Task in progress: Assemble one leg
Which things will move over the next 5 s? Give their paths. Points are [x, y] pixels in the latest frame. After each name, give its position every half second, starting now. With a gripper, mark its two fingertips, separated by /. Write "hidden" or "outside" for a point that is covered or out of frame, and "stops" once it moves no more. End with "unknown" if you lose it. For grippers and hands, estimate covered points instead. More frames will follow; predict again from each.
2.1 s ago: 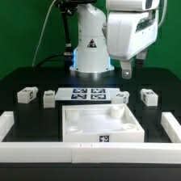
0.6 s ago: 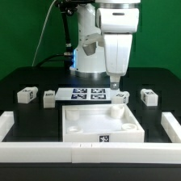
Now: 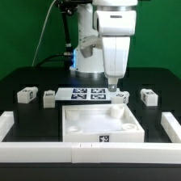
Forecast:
white square tabletop: [99, 122] [99, 122] [99, 122] [99, 122] [96, 123] [98, 124] [118, 125] [128, 128] [131, 129] stops
gripper: [111, 90]/[108, 81] [99, 104]/[97, 93] [94, 115]/[93, 102] [92, 114]/[92, 105] [92, 110]/[92, 109] [93, 110]/[93, 109] [113, 111]/[113, 110] [125, 113]/[125, 111] [125, 115]/[124, 113] [125, 119]/[123, 109] [125, 122]/[123, 107]

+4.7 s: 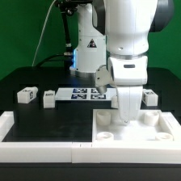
gripper: [125, 121]/[123, 108] [125, 122]/[123, 107] [123, 102]/[125, 90] [119, 102]/[132, 91] [119, 100]/[142, 94] [130, 97]/[152, 92] [132, 96]/[154, 92] [139, 95]/[160, 91] [141, 92]/[162, 88] [140, 95]/[161, 91] [140, 100]/[159, 96]

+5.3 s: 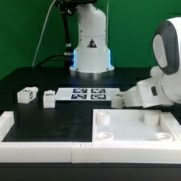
white table leg with tags: hidden hidden hidden hidden [149, 81] [149, 85] [152, 78] [160, 83] [161, 85] [171, 97] [162, 102]
gripper: [145, 99]/[155, 97] [146, 99]/[155, 97] [143, 80]/[153, 78] [145, 85]/[155, 83] [144, 81]/[154, 79] [144, 81]/[154, 79] [149, 73]/[160, 71] [154, 79]/[166, 77] [154, 79]/[166, 76] [165, 91]/[177, 88] [155, 93]/[168, 92]

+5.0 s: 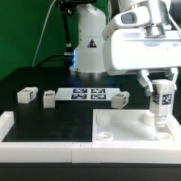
white table leg with tags: [162, 102] [161, 107] [166, 112] [165, 115] [165, 118] [163, 120] stops
gripper: [155, 93]/[168, 92] [154, 100]/[167, 98] [159, 103]/[172, 102] [158, 107]/[171, 105] [157, 113]/[169, 111] [151, 113]/[173, 110] [148, 113]/[176, 110] [148, 108]/[177, 104] [149, 109]/[178, 103] [149, 109]/[178, 103] [150, 108]/[178, 101]

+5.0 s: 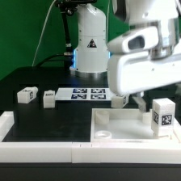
gripper: [150, 108]/[178, 101] [151, 104]/[179, 96] [147, 107]/[177, 98] [151, 111]/outside [154, 110]/[173, 105] [155, 110]/[170, 106] [160, 107]/[175, 110] [167, 106]/outside [156, 107]/outside [154, 113]/outside [154, 116]/[173, 104]

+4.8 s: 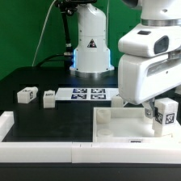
gripper: [154, 115]/[175, 104] [157, 114]/[170, 106] [160, 112]/[171, 107] [156, 111]/[172, 112] [158, 109]/[169, 114] [156, 108]/[173, 117] [151, 110]/outside [152, 114]/outside [160, 115]/[176, 111] [159, 114]/[174, 112] [158, 113]/[172, 116]

